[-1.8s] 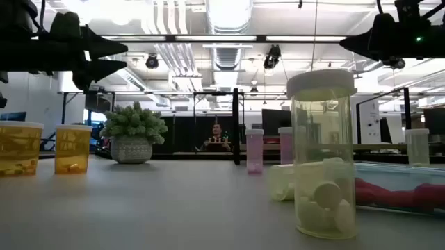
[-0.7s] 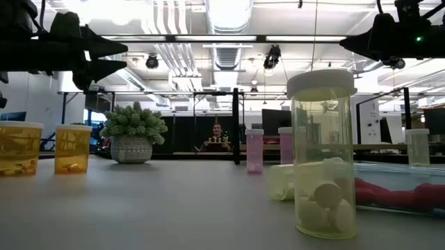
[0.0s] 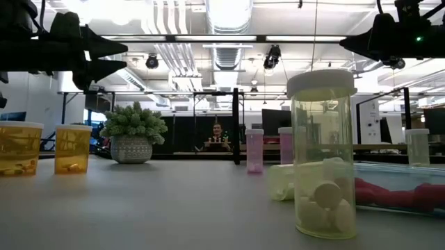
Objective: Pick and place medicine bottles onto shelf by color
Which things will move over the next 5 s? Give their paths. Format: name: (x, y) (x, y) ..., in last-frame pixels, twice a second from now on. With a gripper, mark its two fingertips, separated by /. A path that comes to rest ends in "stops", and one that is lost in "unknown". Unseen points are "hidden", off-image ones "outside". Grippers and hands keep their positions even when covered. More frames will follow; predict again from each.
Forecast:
robot's right gripper: (332, 57)/(336, 59) (332, 57)/(336, 59) (332, 57)/(336, 59) (332, 51)/(335, 60) (333, 50)/(335, 61) (334, 44)/(334, 56) (325, 32)/(327, 44) (329, 55)/(337, 62) (349, 77)/(361, 79) (359, 81)/(374, 83) (377, 86)/(396, 86)

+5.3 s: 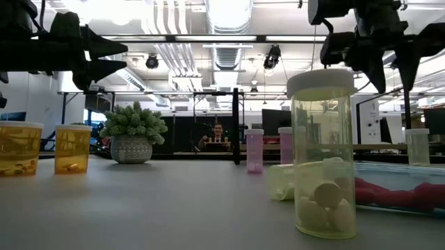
pale yellow pill bottle with white cap: (418, 151) (418, 151) (418, 151) (418, 151) (418, 151) (415, 150) (400, 142) (363, 125) (337, 123) (332, 129) (333, 137)
robot's right gripper: (387, 93)/(413, 91) (403, 118)/(443, 116) (406, 145)/outside (397, 142)/(438, 144) (399, 144)/(433, 146) (406, 144)/(427, 145) (383, 133)/(400, 135) (354, 117)/(369, 118) (329, 109)/(341, 109) (330, 115)/(340, 114) (337, 129)/(346, 128)

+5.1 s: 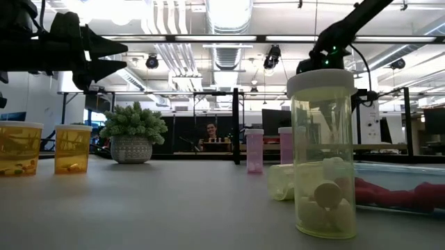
pale yellow pill bottle with white cap: (334, 139) (336, 141) (338, 142) (338, 144) stops
robot's right gripper: (336, 131)/(345, 131) (338, 130)/(345, 131) (341, 129)/(349, 130) (342, 134)/(349, 134) (340, 135)/(349, 135) (337, 126)/(353, 126) (328, 109)/(351, 107) (317, 93)/(345, 91) (311, 81)/(349, 79) (323, 68)/(363, 69) (323, 72)/(370, 81)

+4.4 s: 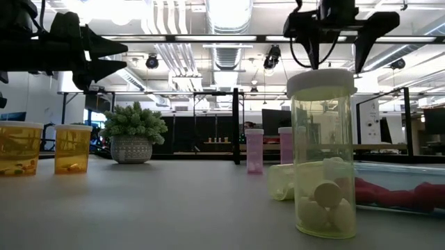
pink pill bottle with white cap: (292, 153) (292, 153) (292, 153) (292, 153) (292, 153) (292, 153) (292, 153) (300, 137) (308, 121) (315, 117) (322, 127)
robot's right gripper: (319, 71)/(359, 71) (328, 61)/(373, 72) (296, 99)/(339, 106) (281, 126)/(314, 128) (280, 133)/(306, 134) (279, 134)/(295, 135) (279, 137)/(290, 138) (283, 121)/(295, 123) (295, 91)/(305, 91) (313, 109)/(323, 108) (320, 118)/(329, 118)

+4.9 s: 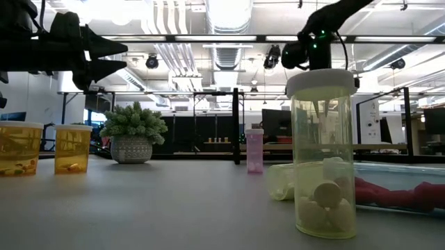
pink pill bottle with white cap: (322, 126) (323, 131) (325, 135) (324, 138) stops
robot's right gripper: (319, 117)/(328, 117) (326, 124)/(334, 124) (325, 128)/(332, 129) (322, 128)/(329, 129) (323, 128)/(330, 129) (322, 129)/(332, 129) (319, 122)/(336, 123) (320, 96)/(347, 97) (337, 81)/(371, 80) (399, 61)/outside outside

